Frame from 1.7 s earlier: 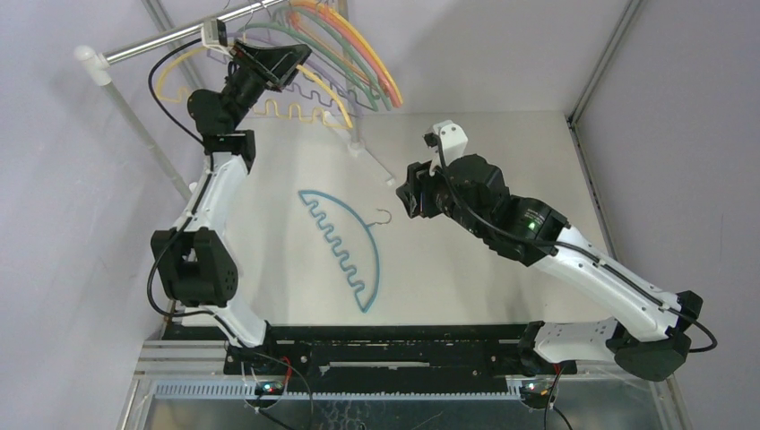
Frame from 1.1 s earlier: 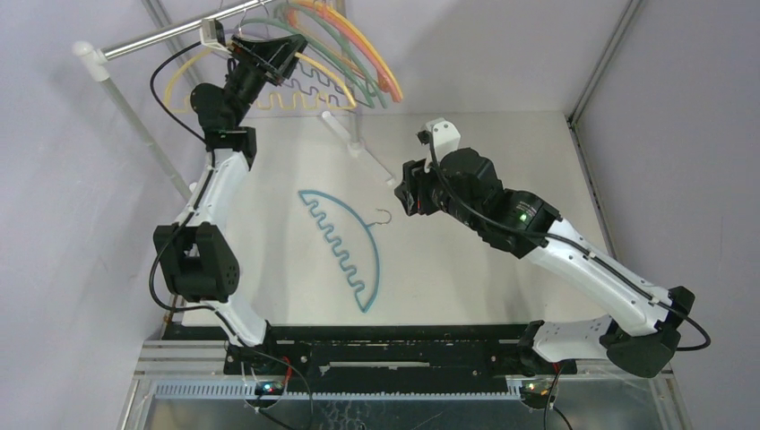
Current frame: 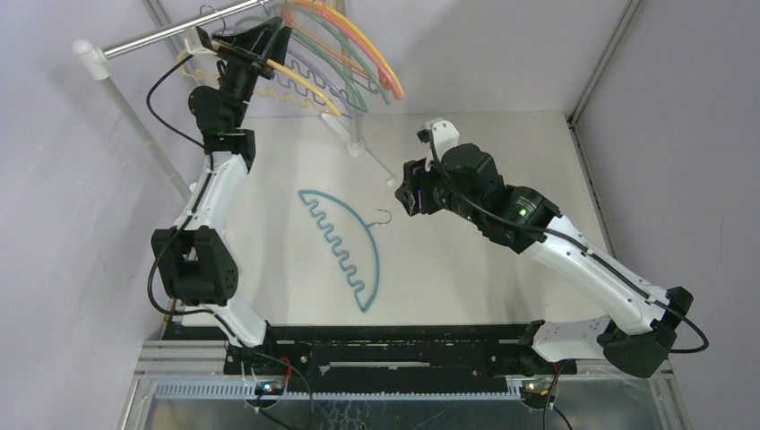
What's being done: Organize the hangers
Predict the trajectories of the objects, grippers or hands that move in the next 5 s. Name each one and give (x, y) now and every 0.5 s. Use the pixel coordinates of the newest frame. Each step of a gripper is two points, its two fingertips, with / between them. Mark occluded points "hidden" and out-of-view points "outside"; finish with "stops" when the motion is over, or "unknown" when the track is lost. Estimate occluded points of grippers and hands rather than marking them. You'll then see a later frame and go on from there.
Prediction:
yellow wavy hanger: (264, 78) (270, 76) (275, 75) (273, 79) (279, 107) (277, 132) (268, 142) (265, 144) (262, 142) (266, 122) (258, 91)
robot's left gripper: (286, 26)/(278, 17) (276, 18)/(264, 10) (275, 19)/(261, 11) (276, 20)/(263, 12) (285, 57)/(274, 49) (295, 80)/(285, 72) (297, 96)/(287, 88) (295, 96)/(284, 88) (305, 135)/(288, 120) (290, 151)/(293, 135) (280, 175)/(294, 160)
robot's right gripper: (398, 192)/(417, 183) (397, 194)/(416, 186) (396, 195)/(415, 186) (394, 196)/(413, 187) (392, 190)/(411, 180) (347, 166)/(366, 149) (308, 191)/(323, 171) (310, 190)/(312, 188) (316, 186)/(318, 184) (318, 168)/(320, 167) (305, 131)/(307, 129)

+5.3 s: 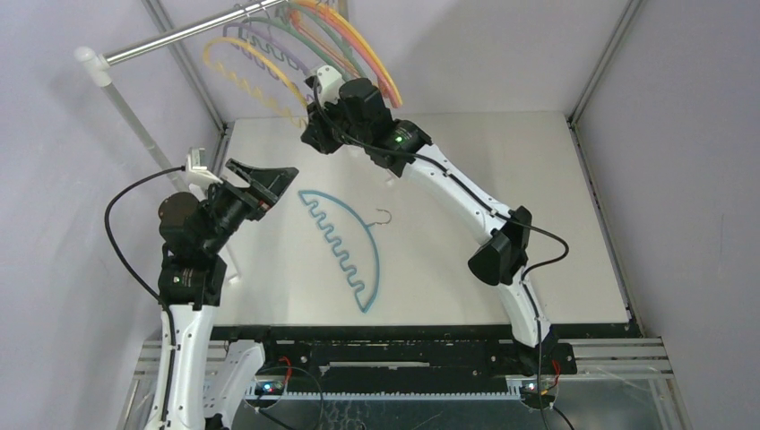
yellow wavy hanger: (258, 81) (270, 73) (275, 79) (276, 75) (277, 76) (276, 75) (276, 74) (273, 77) stops
blue wavy hanger: (346, 244) (346, 244) (346, 244) (346, 244) (345, 243) (338, 235) (332, 228) (325, 223) (335, 232) (353, 266) (353, 266)
robot's left gripper: (281, 184)/(295, 169) (283, 193)/(299, 178) (291, 215)/(309, 199) (304, 232)/(325, 218) (303, 239)/(324, 224) (303, 247)/(324, 232) (310, 265)/(328, 250) (321, 248)/(337, 232) (325, 247)/(341, 233) (323, 250)/(339, 235) (324, 254)/(340, 239)
robot's right gripper: (303, 137)/(305, 135) (306, 143)/(327, 129) (352, 158)/(378, 141) (376, 241)/(398, 228) (374, 259)/(388, 252) (375, 248)/(375, 248) (368, 226)/(368, 226) (364, 231)/(364, 231) (376, 229)/(376, 229) (372, 233)/(372, 233) (391, 286)/(411, 274)

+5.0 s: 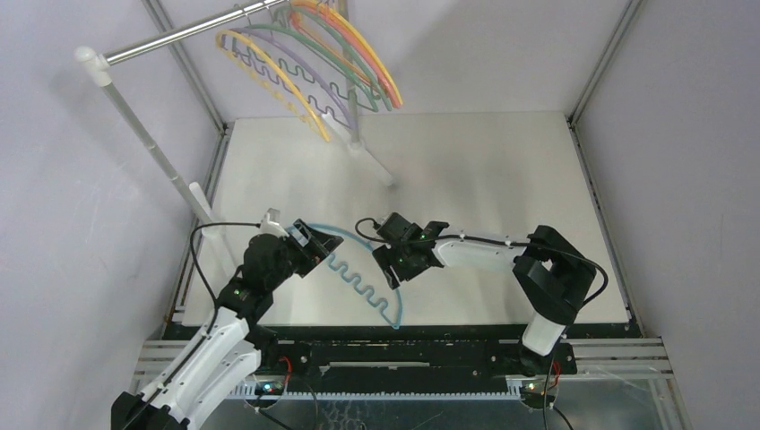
blue wavy hanger: (353, 266) (351, 265) (350, 263) (352, 252) (352, 247) (353, 243) (351, 238) (348, 239) (340, 231) (322, 216) (312, 200)
robot's left gripper: (324, 253)/(340, 238) (326, 254)/(342, 239) (324, 258)/(340, 243) (325, 257)/(341, 242) (329, 254)/(345, 238) (334, 250)/(348, 235) (335, 255)/(351, 240) (338, 251)/(354, 234) (351, 232)/(351, 232) (332, 214)/(332, 214) (322, 195)/(322, 195)
robot's right gripper: (391, 284)/(410, 272) (387, 288)/(401, 280) (387, 276)/(387, 276) (399, 263)/(399, 263) (386, 243)/(386, 243) (384, 235)/(384, 235) (383, 227)/(383, 227) (374, 232)/(374, 232) (371, 239)/(371, 239) (376, 249)/(395, 246) (346, 244)/(358, 242)

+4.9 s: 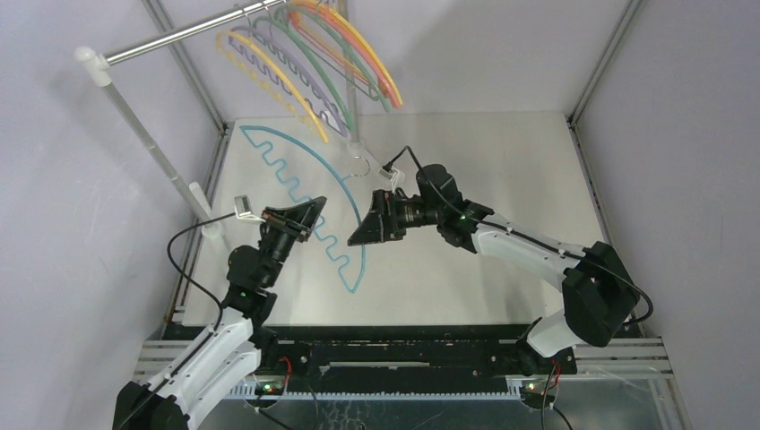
blue wavy hanger: (311, 200) (319, 202) (326, 205) (327, 199) (273, 155) (239, 127) (255, 147) (257, 142) (248, 148) (244, 153) (242, 153)
robot's left gripper: (323, 196)/(323, 196) (317, 191)/(317, 191) (325, 208)/(324, 202) (309, 245)/(320, 233) (297, 250)/(314, 236) (283, 224)/(302, 214) (263, 206)/(284, 190) (270, 188)/(286, 168) (279, 176)/(293, 155) (290, 162)/(294, 154) (286, 156)/(288, 149)
robot's right gripper: (348, 243)/(360, 241) (339, 258)/(344, 257) (354, 268)/(355, 268) (372, 254)/(374, 253) (317, 204)/(319, 202) (302, 186)/(304, 184) (312, 202)/(313, 200) (319, 199)/(321, 197) (313, 209)/(315, 206) (314, 208)/(315, 206) (314, 205)/(330, 187)

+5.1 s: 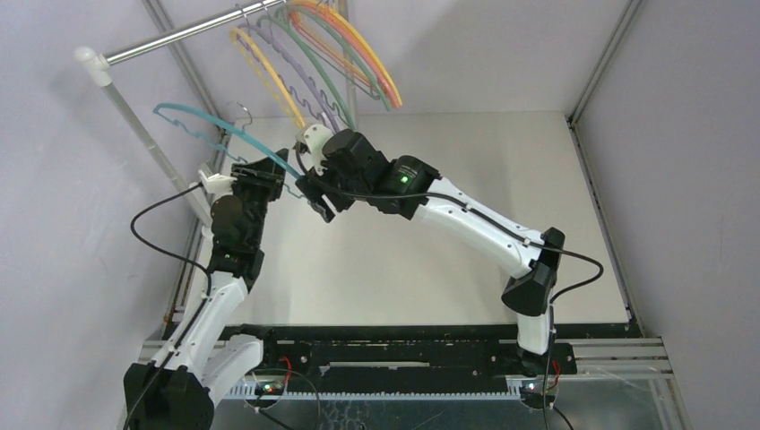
blue wavy hanger: (242, 153) (237, 143) (237, 108) (236, 88) (236, 86) (243, 93) (245, 105) (237, 113) (231, 113) (231, 109) (232, 104)
robot's left gripper: (283, 156)/(285, 149) (275, 142)/(275, 135) (269, 96)/(267, 89) (271, 88)/(270, 79) (270, 87)/(268, 77) (267, 95)/(263, 70) (263, 108)/(265, 80) (250, 131)/(253, 106) (245, 122)/(242, 97) (238, 119)/(233, 94) (227, 118)/(221, 95)
robot's right gripper: (314, 205)/(336, 182) (348, 200)/(379, 174) (353, 194)/(385, 170) (355, 190)/(387, 166) (356, 187)/(387, 164) (358, 187)/(388, 165) (359, 196)/(389, 175) (368, 211)/(397, 190) (368, 216)/(397, 195) stops

